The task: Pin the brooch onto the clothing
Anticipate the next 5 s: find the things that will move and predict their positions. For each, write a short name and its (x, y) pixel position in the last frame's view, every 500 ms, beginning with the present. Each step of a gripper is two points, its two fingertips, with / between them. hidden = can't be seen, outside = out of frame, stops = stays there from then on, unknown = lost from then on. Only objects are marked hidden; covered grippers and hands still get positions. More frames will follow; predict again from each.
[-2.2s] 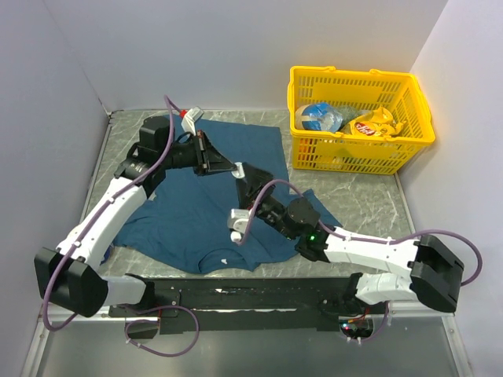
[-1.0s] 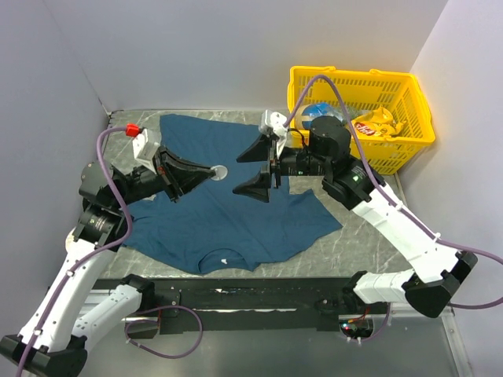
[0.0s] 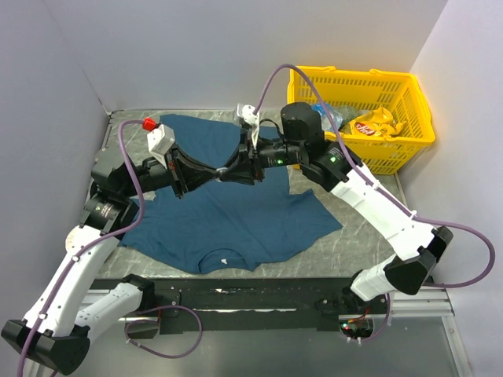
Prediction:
round brooch: (221, 174) (220, 170) (219, 169) (215, 169) (212, 168) (211, 164) hidden hidden hidden hidden (234, 174)
robot's left gripper: (219, 173)/(219, 173) (219, 168)/(219, 168) (217, 167)/(217, 167) (211, 169)/(211, 169) (209, 168)/(209, 168) (207, 160)/(207, 160) (214, 163)/(214, 163) (225, 170)/(225, 170) (234, 175)/(234, 175) (233, 182)/(233, 182) (233, 174)/(233, 174)
robot's right gripper: (219, 177)/(220, 170) (219, 171)/(219, 171) (219, 169)/(219, 169) (220, 174)/(227, 157) (222, 177)/(230, 157) (227, 171)/(239, 153) (237, 161)/(254, 146) (264, 169)/(287, 157) (281, 172)/(305, 163) (282, 179)/(306, 171) (265, 190)/(278, 172)

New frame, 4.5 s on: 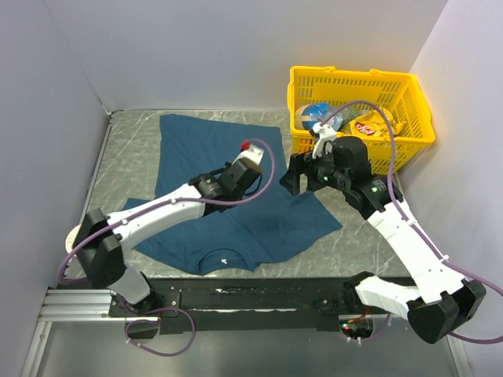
round brooch: hidden (234, 174) (238, 177) (242, 181) (240, 170) (247, 148) (246, 130) (241, 123) (239, 124) (236, 125) (229, 119)
robot's left gripper: (232, 184)/(232, 184) (232, 174)/(232, 174) (240, 183)/(240, 183) (239, 182)/(239, 182) (214, 157)/(237, 177) (215, 123)/(235, 128) (221, 130)/(229, 127) (227, 132)/(233, 127) (228, 128)/(233, 126) (235, 127)/(235, 127) (225, 119)/(225, 119)
robot's right gripper: (281, 180)/(304, 172) (264, 190)/(277, 171) (248, 185)/(252, 162) (244, 180)/(244, 177) (246, 167)/(246, 167) (251, 156)/(251, 156) (251, 128)/(251, 128) (247, 124)/(247, 124) (243, 127)/(243, 127) (241, 129)/(241, 129) (230, 135)/(239, 120)

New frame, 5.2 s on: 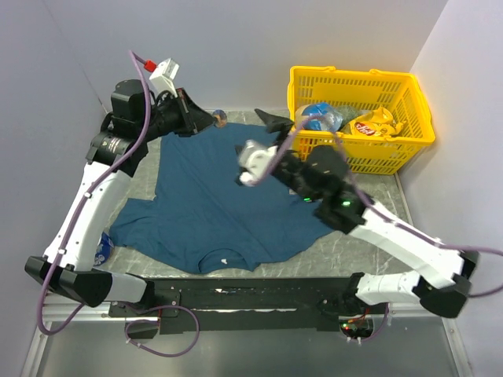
round brooch: (219, 119) (219, 140) (223, 157) (223, 158) (222, 157) (220, 148) (220, 151) (217, 192) (197, 211) (181, 213) (178, 218)
robot's left gripper: (217, 119)/(217, 119) (214, 140)/(214, 140) (218, 156)/(218, 156) (220, 161)/(220, 161) (220, 158)/(220, 158) (211, 138)/(223, 155) (189, 132)/(210, 140) (171, 168)/(192, 162) (157, 184)/(177, 172) (145, 182)/(167, 170) (147, 182)/(169, 170)
robot's right gripper: (235, 143)/(254, 110) (247, 172)/(251, 134) (237, 169)/(235, 147) (228, 158)/(227, 145) (224, 153)/(224, 153) (223, 144)/(223, 144) (224, 142)/(224, 142) (220, 188)/(220, 188) (199, 206)/(199, 206) (181, 209)/(181, 209) (181, 215)/(181, 215)

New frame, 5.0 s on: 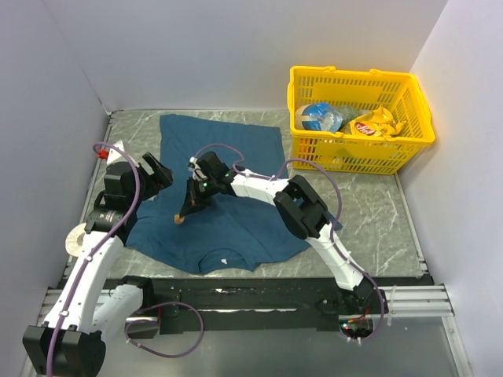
round brooch: (178, 219) (179, 219) (180, 222) (187, 220) (195, 219) (197, 216) (202, 215) (203, 212) (202, 209) (206, 208) (209, 207)
robot's left gripper: (147, 182)/(169, 171) (148, 184)/(170, 173) (152, 187)/(173, 176) (153, 194)/(173, 181) (154, 203)/(174, 190) (158, 206)/(173, 196) (163, 204)/(171, 199) (170, 211)/(170, 211) (167, 206)/(167, 206) (165, 206)/(165, 206) (159, 206)/(159, 206)
robot's right gripper: (181, 215)/(181, 215) (182, 216)/(182, 216) (183, 221)/(183, 221) (189, 218)/(189, 218) (197, 215)/(197, 215) (200, 213)/(200, 213) (206, 210)/(206, 210) (205, 208)/(205, 208) (205, 205)/(205, 205) (209, 204)/(209, 204) (212, 202)/(212, 202)

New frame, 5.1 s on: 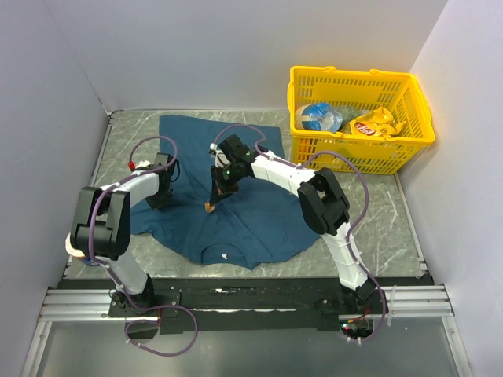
round brooch: (209, 207) (215, 207) hidden (215, 206) hidden hidden hidden hidden hidden (202, 200) (204, 196)
robot's left gripper: (156, 208)/(156, 208) (168, 197)/(179, 193) (198, 204)/(218, 205) (219, 207)/(224, 208) (209, 206)/(219, 207) (212, 206)/(218, 206) (215, 209)/(216, 209) (210, 207)/(210, 207) (206, 205)/(206, 205) (203, 204)/(203, 204) (208, 198)/(208, 198)
robot's right gripper: (213, 203)/(213, 203) (217, 202)/(217, 202) (217, 202)/(217, 202) (217, 202)/(217, 202) (217, 203)/(217, 203) (217, 204)/(217, 204) (217, 204)/(217, 204) (213, 202)/(223, 203) (220, 191)/(236, 192) (223, 201)/(234, 196) (220, 200)/(226, 189)

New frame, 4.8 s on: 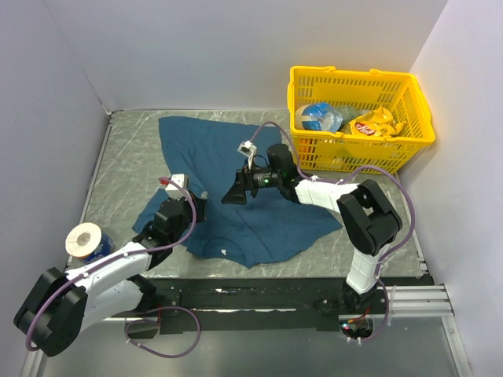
round brooch: (204, 196) (204, 197) (204, 198) (210, 199) (216, 201) stops
robot's left gripper: (205, 200)/(205, 200) (209, 198)/(209, 198) (204, 201)/(204, 201) (215, 204)/(215, 204) stops
robot's right gripper: (222, 200)/(229, 190) (217, 203)/(223, 191) (221, 211)/(224, 194) (222, 212)/(220, 192) (227, 210)/(225, 194) (224, 206)/(223, 187) (222, 206)/(221, 193) (219, 206)/(218, 198) (217, 203)/(216, 201) (217, 205)/(217, 203) (220, 213)/(217, 195)

